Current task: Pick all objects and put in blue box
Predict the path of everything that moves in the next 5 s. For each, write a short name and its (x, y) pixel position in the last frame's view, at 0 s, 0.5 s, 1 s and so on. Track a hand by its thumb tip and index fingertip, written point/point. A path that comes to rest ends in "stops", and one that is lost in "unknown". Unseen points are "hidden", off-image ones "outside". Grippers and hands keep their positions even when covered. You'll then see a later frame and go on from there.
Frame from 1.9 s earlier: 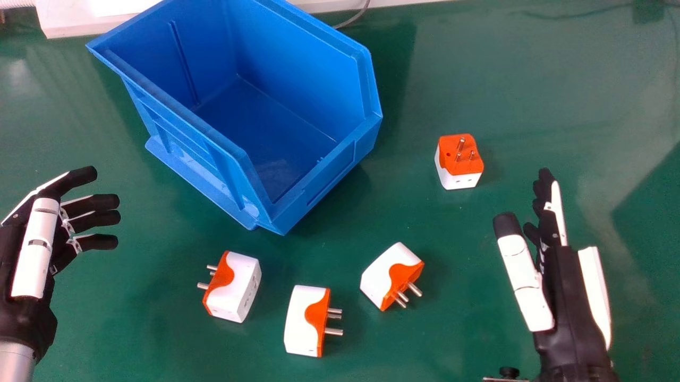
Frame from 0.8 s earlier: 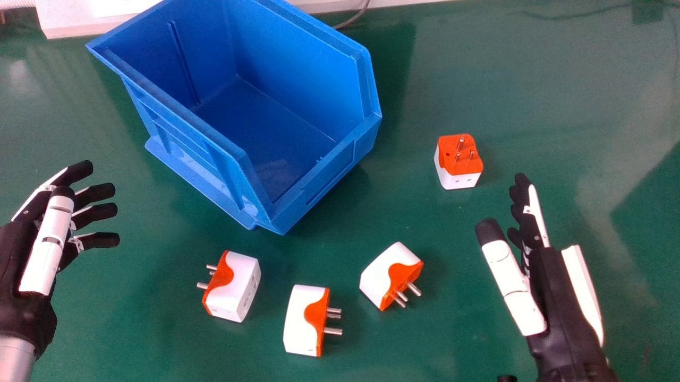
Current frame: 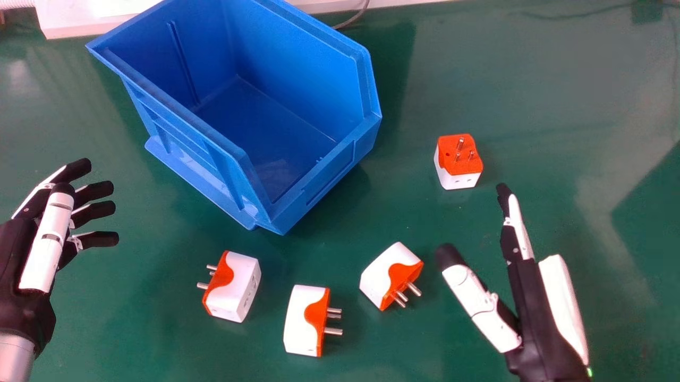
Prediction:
white and orange plug adapter: (391, 276) (391, 276) (391, 276) (391, 276) (391, 276) (389, 275) (386, 273) (381, 273) (381, 273) (376, 274) (374, 272)
right robot hand: (445, 250)/(501, 188) (408, 283)/(479, 206) (380, 317)/(453, 228) (380, 314)/(447, 227) (380, 311)/(442, 226) (377, 313)/(432, 226) (374, 313)/(423, 227) (365, 311)/(406, 224) (361, 308)/(397, 225) (356, 307)/(387, 224) (354, 304)/(372, 229)

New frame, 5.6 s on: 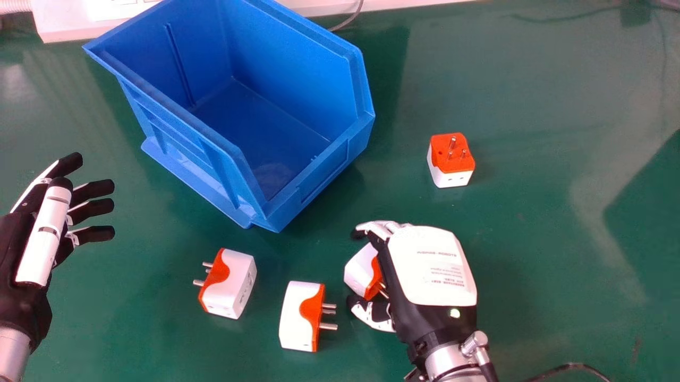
white and orange plug adapter: (372, 270) (378, 267) (386, 268) (395, 271) (403, 265) (408, 255) (402, 218) (370, 148) (323, 78) (288, 59) (264, 78)
left robot hand: (62, 181)/(78, 159) (62, 181)/(78, 159) (57, 181)/(73, 159) (58, 181)/(74, 158) (58, 179)/(74, 157) (59, 179)/(73, 157) (63, 178)/(76, 156) (67, 179)/(80, 157) (67, 182)/(81, 160) (69, 184)/(83, 161) (74, 188)/(88, 164)
right robot hand: (352, 300)/(355, 235) (354, 302)/(368, 242) (359, 302)/(376, 243) (366, 302)/(388, 242) (370, 292)/(398, 235) (371, 281)/(403, 223) (365, 247)/(396, 186) (336, 185)/(360, 119) (292, 121)/(311, 47) (265, 105)/(273, 30) (252, 125)/(249, 53)

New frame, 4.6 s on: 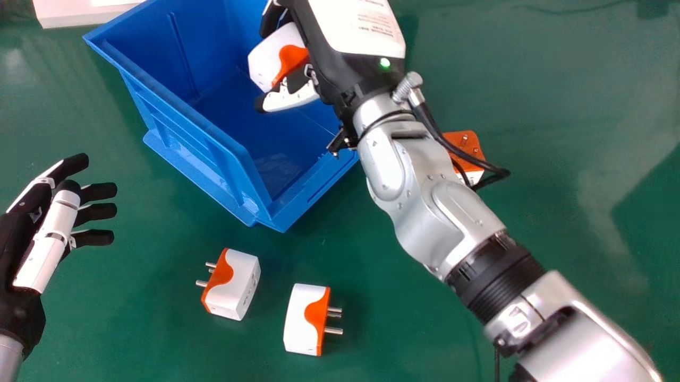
white and orange plug adapter: (282, 58) (259, 83) (255, 103) (263, 111) (267, 120) (263, 133) (259, 146) stops
left robot hand: (70, 185)/(84, 161) (75, 189)/(89, 164) (78, 189)/(95, 164) (78, 190)/(97, 166) (77, 188)/(98, 166) (75, 185)/(99, 165) stops
right robot hand: (260, 104)/(266, 30) (250, 131)/(244, 58) (252, 148)/(240, 79) (261, 156)/(246, 89) (267, 148)/(254, 69) (271, 133)/(258, 35) (275, 118)/(262, 0) (323, 146)/(338, 0) (397, 205)/(433, 64) (447, 222)/(493, 92) (474, 218)/(493, 100)

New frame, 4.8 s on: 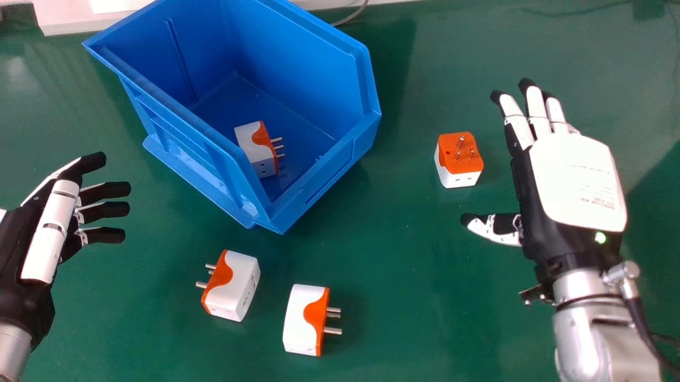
left robot hand: (71, 175)/(101, 159) (71, 176)/(101, 160) (71, 177)/(103, 161) (71, 178)/(103, 162) (71, 180)/(103, 163) (66, 185)/(101, 167) (48, 205)/(85, 186) (36, 216)/(77, 195) (30, 217)/(71, 195) (24, 218)/(66, 197) (19, 220)/(61, 198)
right robot hand: (465, 220)/(495, 95) (487, 215)/(489, 107) (478, 209)/(467, 111) (470, 198)/(457, 106) (468, 194)/(452, 107) (464, 199)/(447, 113) (458, 204)/(440, 121) (457, 207)/(440, 126) (458, 207)/(443, 126) (461, 207)/(445, 127) (465, 207)/(448, 128)

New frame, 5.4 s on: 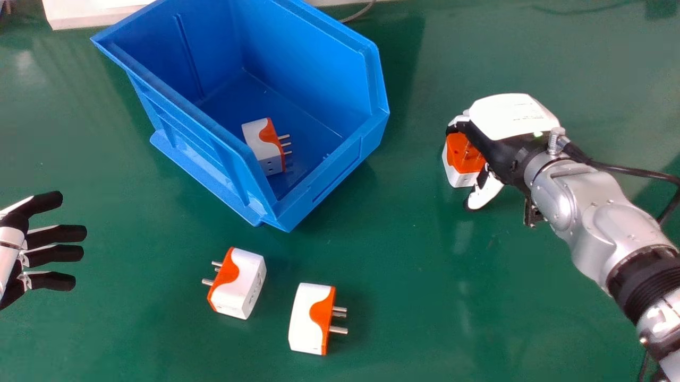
left robot hand: (15, 221)/(57, 198) (10, 226)/(51, 204) (12, 230)/(52, 207) (17, 228)/(57, 205) (22, 226)/(61, 204) (27, 224)/(66, 202) (32, 221)/(71, 199) (34, 220)/(73, 197) stops
right robot hand: (467, 207)/(450, 129) (495, 203)/(478, 129) (499, 190)/(490, 142) (500, 190)/(490, 135) (500, 189)/(491, 129) (500, 190)/(490, 114) (496, 197)/(482, 80) (481, 204)/(462, 89) (471, 205)/(449, 95) (471, 205)/(447, 101) (468, 205)/(444, 114)

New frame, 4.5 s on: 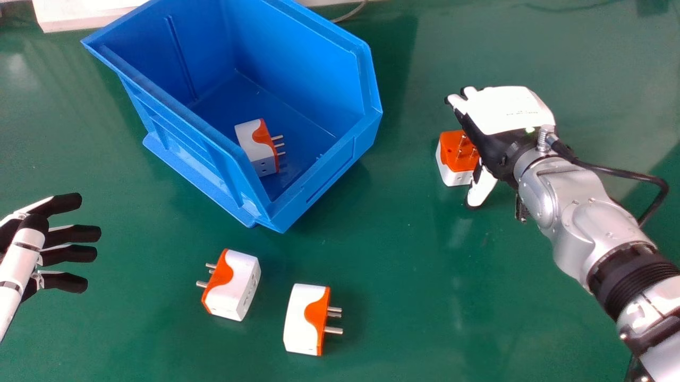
white and orange plug adapter: (461, 158) (458, 159) (455, 160) (454, 165) (452, 170) (452, 174) (449, 175) (436, 167) (416, 155) (385, 148) (319, 129)
left robot hand: (35, 221)/(76, 201) (36, 222)/(77, 201) (35, 223)/(77, 201) (32, 225)/(75, 202) (29, 226)/(73, 204) (29, 226)/(73, 204) (46, 214)/(86, 195) (69, 192)/(105, 175) (86, 179)/(117, 164) (93, 177)/(121, 163) (96, 179)/(124, 165)
right robot hand: (471, 205)/(447, 101) (468, 205)/(444, 114) (465, 206)/(442, 125) (465, 206)/(444, 132) (465, 207)/(446, 139) (465, 207)/(449, 144) (459, 209)/(448, 145) (443, 202)/(435, 133) (423, 194)/(415, 118) (394, 189)/(382, 108) (337, 167)/(310, 87)

